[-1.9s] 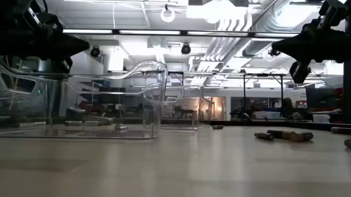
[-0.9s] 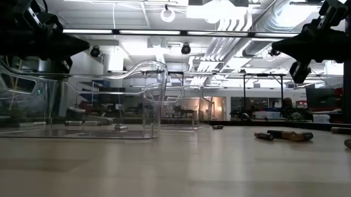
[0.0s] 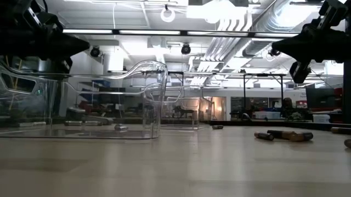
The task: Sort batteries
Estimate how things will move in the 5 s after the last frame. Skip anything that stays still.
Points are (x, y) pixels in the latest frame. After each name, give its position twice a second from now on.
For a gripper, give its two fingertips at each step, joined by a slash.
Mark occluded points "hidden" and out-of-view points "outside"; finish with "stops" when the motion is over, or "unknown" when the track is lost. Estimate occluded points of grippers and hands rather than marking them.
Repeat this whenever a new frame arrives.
robot's left gripper: (90, 47)/(90, 47) (90, 47)/(90, 47) (90, 47)/(90, 47) (90, 47)/(90, 47) (90, 47)/(90, 47) (90, 47)/(90, 47) (89, 7)/(89, 7) outside outside outside (80, 18)/(80, 18)
robot's right gripper: (271, 48)/(271, 48) (271, 48)/(271, 48) (271, 48)/(271, 48) (271, 48)/(271, 48) (271, 48)/(271, 48) (271, 48)/(271, 48) (271, 48)/(271, 48) (267, 51)/(267, 51) outside outside (175, 3)/(175, 3)

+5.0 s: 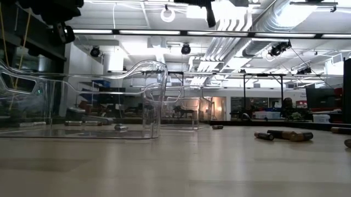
large clear plastic bin: (80, 101) (80, 101) (80, 101) (138, 102) (155, 102) (160, 102) stops
silver battery: (25, 125) (25, 125) (25, 125) (25, 125) (25, 125) (25, 125) (25, 125) (25, 125) (23, 125) (45, 119) (81, 93)
silver battery: (122, 128) (122, 128) (122, 128) (127, 129) (141, 129) (154, 129) stops
robot's left gripper: (80, 18)/(80, 18) (87, 10)/(87, 10) (89, 13)/(89, 13) (77, 27)/(77, 27) (75, 46)/(75, 45) (59, 88)/(62, 88) (44, 112)/(47, 114) (30, 119)/(34, 122) (11, 126)/(18, 129) (29, 124)/(29, 124) (84, 88)/(85, 88)
robot's right gripper: (175, 3)/(175, 3) (155, 44)/(155, 44) (154, 83)/(154, 83) (205, 85)/(205, 85) (232, 60)/(232, 60) (237, 64)/(237, 64) (226, 70)/(226, 70) (225, 69)/(225, 69) (223, 69)/(223, 69) (220, 68)/(220, 68) (220, 68)/(220, 68)

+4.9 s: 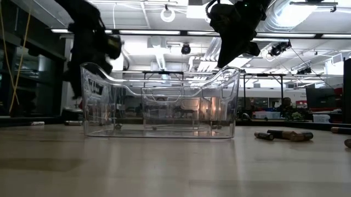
silver battery: (76, 97) (100, 78) (124, 83) (140, 130) stops
silver battery: (37, 124) (37, 124) (37, 124) (37, 124) (37, 124) (37, 124) (37, 124) (58, 122) (93, 83) (111, 51) (114, 88)
robot's left gripper: (78, 97)/(79, 97) (142, 40)/(143, 38) (110, 72)/(111, 67) (49, 102)/(53, 105) (43, 115)/(48, 120) (37, 123)/(47, 127) (37, 124)/(46, 127) (52, 124)/(53, 125) (94, 89)/(95, 89) (125, 31)/(125, 27) (52, 82)/(61, 77)
robot's right gripper: (220, 67)/(220, 67) (219, 69)/(219, 69) (218, 69)/(218, 69) (213, 66)/(213, 66) (210, 64)/(210, 64) (210, 64)/(210, 64) stops

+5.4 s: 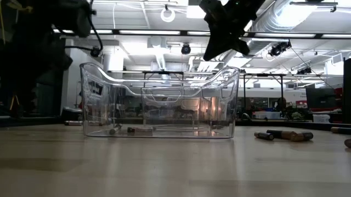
large clear plastic bin: (160, 102) (160, 102) (166, 103) (166, 103) (166, 103) (186, 103) (200, 102) stops
silver battery: (140, 130) (140, 130) (144, 130) (144, 130) (144, 130) (159, 130) (169, 130) stops
silver battery: (115, 130) (115, 130) (116, 131) (116, 131) (116, 131) (124, 131) (135, 132) stops
silver battery: hidden hidden hidden hidden (2, 126) (5, 126) (7, 125) (10, 125) (25, 124) (43, 123) (45, 124)
black and copper battery: (264, 136) (264, 136) (264, 136) (264, 136) (264, 136) (273, 136) (281, 136) stops
robot's left gripper: (8, 98)/(20, 99) outside outside outside outside (43, 125)/(43, 125) outside outside (34, 125)/(34, 125) (83, 107)/(83, 107) (52, 113)/(54, 114)
robot's right gripper: (206, 60)/(206, 60) (202, 58)/(202, 58) (201, 57)/(201, 57) (201, 57)/(201, 57) (199, 56)/(199, 56) stops

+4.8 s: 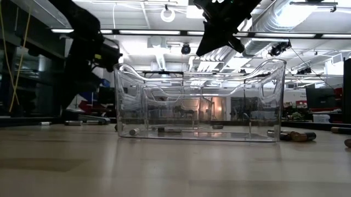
silver battery: (46, 124) (44, 124) (44, 124) (47, 124) (58, 111) (109, 77) (160, 42) (162, 120) (162, 131) stops
silver battery: (73, 123) (73, 123) (73, 123) (73, 123) (73, 123) (73, 123) (73, 123) (73, 123) (73, 123) (71, 123) (83, 113)
robot's left gripper: (65, 107)/(65, 108) (47, 115)/(53, 118) (46, 118)/(57, 121) (45, 126)/(53, 127) (62, 110)/(63, 110) (119, 66)/(119, 65) (163, 47)/(164, 43) (114, 72)/(117, 72) (75, 111)/(78, 114) (72, 127)/(71, 129) (89, 113)/(89, 113)
robot's right gripper: (198, 55)/(198, 55) (198, 55)/(198, 55) (199, 56)/(199, 56) (199, 56)/(199, 56) (201, 51)/(201, 51) (208, 32)/(208, 32) (209, 30)/(209, 30) stops

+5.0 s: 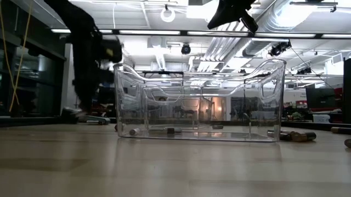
silver battery: (83, 113) (133, 119) (183, 125) (201, 130) (210, 133) stops
silver battery: (94, 123) (94, 123) (94, 123) (94, 123) (94, 123) (96, 123) (104, 124) (134, 126) (159, 128) (165, 130) (165, 130)
robot's left gripper: (89, 113)/(89, 113) (147, 44)/(147, 42) (148, 59)/(151, 52) (98, 99)/(100, 102) (89, 118)/(88, 123) (92, 122)/(91, 126) (97, 120)/(98, 120) (140, 44)/(140, 43) (154, 50)/(153, 42) (113, 96)/(112, 94) (110, 120)/(122, 117)

